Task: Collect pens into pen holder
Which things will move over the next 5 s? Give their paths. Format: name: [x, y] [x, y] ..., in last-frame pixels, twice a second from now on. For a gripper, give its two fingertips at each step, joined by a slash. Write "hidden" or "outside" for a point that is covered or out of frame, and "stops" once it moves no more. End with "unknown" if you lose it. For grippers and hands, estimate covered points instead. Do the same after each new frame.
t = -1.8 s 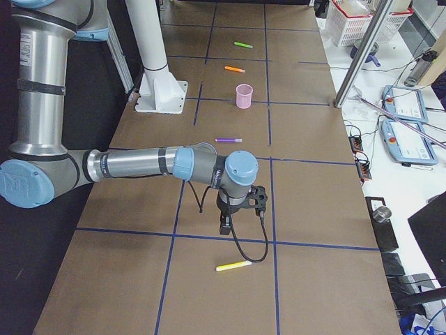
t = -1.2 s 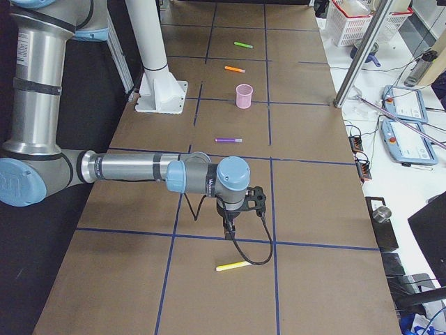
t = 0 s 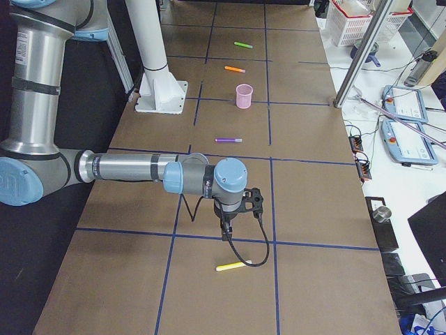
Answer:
robot's left gripper: outside [245, 0]/[242, 5] [246, 15]/[240, 19] [244, 31]/[238, 35] [249, 36]/[244, 41] [251, 39]/[246, 45] [250, 42]/[245, 47] [249, 43]/[245, 47] [248, 44]/[244, 48] stops

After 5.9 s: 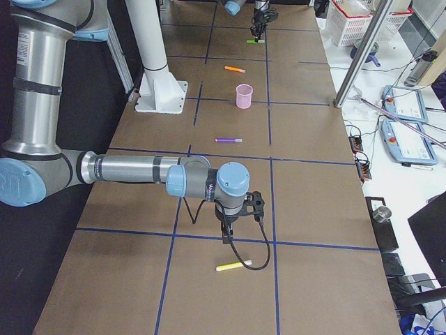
green pen: [256, 41] [258, 48] [260, 56] [259, 63] [254, 71] [248, 78] hidden hidden hidden hidden hidden
robot's left gripper: [260, 42]/[258, 43] [266, 44]/[264, 45] [266, 54]/[264, 55] [260, 64]/[259, 65] [252, 72]/[251, 73] [250, 77]/[249, 78] [251, 77]/[247, 82] [255, 72]/[250, 78] [263, 66]/[259, 71] stops
robot's right gripper: [224, 213]/[226, 238] [225, 213]/[226, 238] [224, 213]/[226, 238] [224, 213]/[226, 238] [224, 213]/[226, 238] [225, 213]/[226, 237] [225, 213]/[226, 237] [226, 214]/[228, 239] [244, 231]/[248, 256] [242, 240]/[246, 264] [240, 247]/[244, 270]

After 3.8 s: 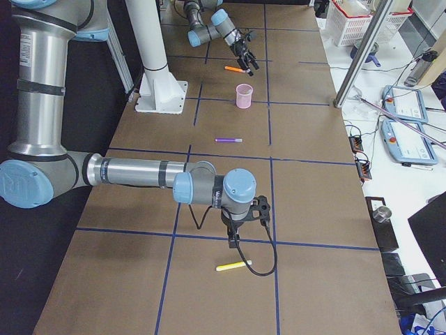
robot's left gripper: [261, 67]/[257, 73] [263, 64]/[259, 69] [263, 64]/[259, 69] [263, 63]/[259, 68] [263, 63]/[259, 68] [263, 62]/[259, 67] [262, 62]/[259, 66] [262, 60]/[258, 65] stops
robot's right gripper: [239, 225]/[243, 250] [243, 238]/[247, 262] [241, 245]/[245, 269] [237, 249]/[241, 271] [234, 253]/[237, 273] [237, 255]/[239, 272] [238, 259]/[239, 269] [237, 260]/[238, 270] [236, 260]/[237, 270] stops

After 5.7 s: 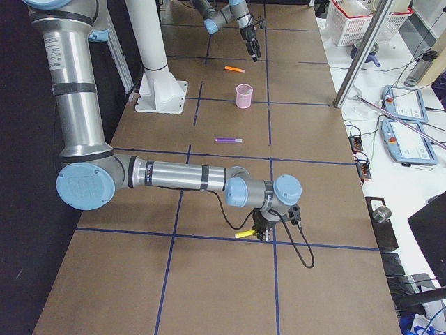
yellow pen: [252, 232] [261, 176] [271, 119] [262, 91] [254, 74] [252, 80] [250, 86] hidden hidden hidden hidden
robot's left gripper: [260, 58]/[256, 62] [260, 59]/[256, 63] [260, 59]/[257, 63] [262, 57]/[259, 62] [264, 55]/[262, 60] [264, 55]/[263, 60] [264, 56]/[262, 61] [264, 57]/[262, 63] [260, 59]/[258, 66] [251, 60]/[247, 68] [241, 66]/[237, 74]
robot's right gripper: [254, 229]/[255, 234] [268, 168]/[269, 172] [271, 110]/[272, 113] [261, 81]/[261, 84] [255, 70]/[256, 73] [252, 73]/[252, 75] [251, 76]/[252, 79] [249, 67]/[252, 78] [256, 75]/[259, 88] [264, 91]/[265, 106] [264, 96]/[264, 111]

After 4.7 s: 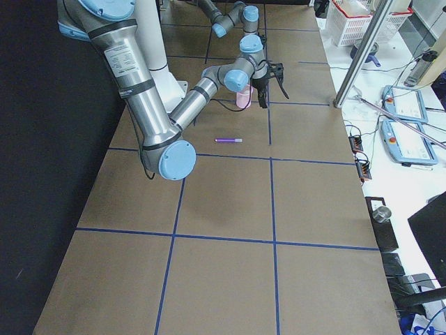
robot's left gripper: [246, 63]/[242, 70] [239, 67]/[235, 74] [237, 69]/[234, 73] [237, 69]/[236, 71] [244, 64]/[243, 66] [258, 59]/[258, 60] [253, 67]/[252, 68] [252, 72]/[251, 73] [251, 76]/[250, 77] [250, 78]/[250, 80] [250, 73]/[248, 79]
robot's right gripper: [265, 93]/[265, 109] [264, 96]/[264, 112] [264, 97]/[264, 112] [264, 97]/[264, 112] [265, 97]/[264, 113] [268, 99]/[268, 114] [270, 102]/[269, 117] [268, 103]/[268, 117] [267, 104]/[267, 119] stops

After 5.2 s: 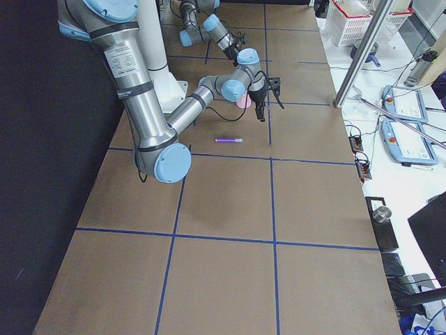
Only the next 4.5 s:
purple pen: [229, 140] [229, 140] [229, 140] [229, 140] [229, 140] [229, 140] [229, 140] [229, 139] [236, 126] [247, 106]
robot's left gripper: [252, 69]/[250, 75] [257, 62]/[254, 67] stops
robot's right gripper: [262, 108]/[262, 122] [250, 115]/[249, 129] [242, 125]/[241, 138] [236, 132]/[236, 142] [234, 135]/[234, 143] [232, 136]/[232, 143] [231, 136]/[231, 144] [231, 139]/[231, 142] [235, 132]/[235, 134] [249, 105]/[249, 108]

